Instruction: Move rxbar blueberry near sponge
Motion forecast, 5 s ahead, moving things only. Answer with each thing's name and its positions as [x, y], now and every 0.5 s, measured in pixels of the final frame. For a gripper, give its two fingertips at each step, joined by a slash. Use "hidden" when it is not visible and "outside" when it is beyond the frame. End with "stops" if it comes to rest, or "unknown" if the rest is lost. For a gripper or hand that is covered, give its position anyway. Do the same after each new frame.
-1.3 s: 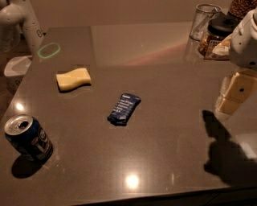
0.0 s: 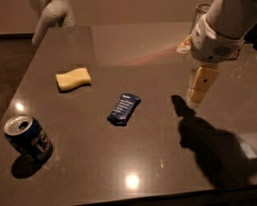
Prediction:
dark blue snack bar: [124, 109] [124, 109] [124, 109] [124, 109] [124, 109] [124, 109] [123, 111] [125, 106] [127, 92] [120, 82] [114, 72]
robot gripper: [177, 50]/[192, 107] [152, 57]/[173, 108] [128, 65]/[155, 111] [117, 73]/[148, 117] [108, 81]/[142, 123] [112, 97]/[133, 122] [116, 106]/[128, 121] [120, 103]/[130, 113] [125, 89]/[128, 94] [118, 80]/[121, 84] [112, 70]/[114, 74]

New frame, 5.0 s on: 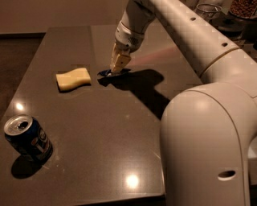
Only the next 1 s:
dark blue snack bar: [114, 72] [109, 71] [108, 71]
robot gripper: [112, 70]/[114, 74] [107, 69]/[109, 72] [105, 69]/[107, 72]

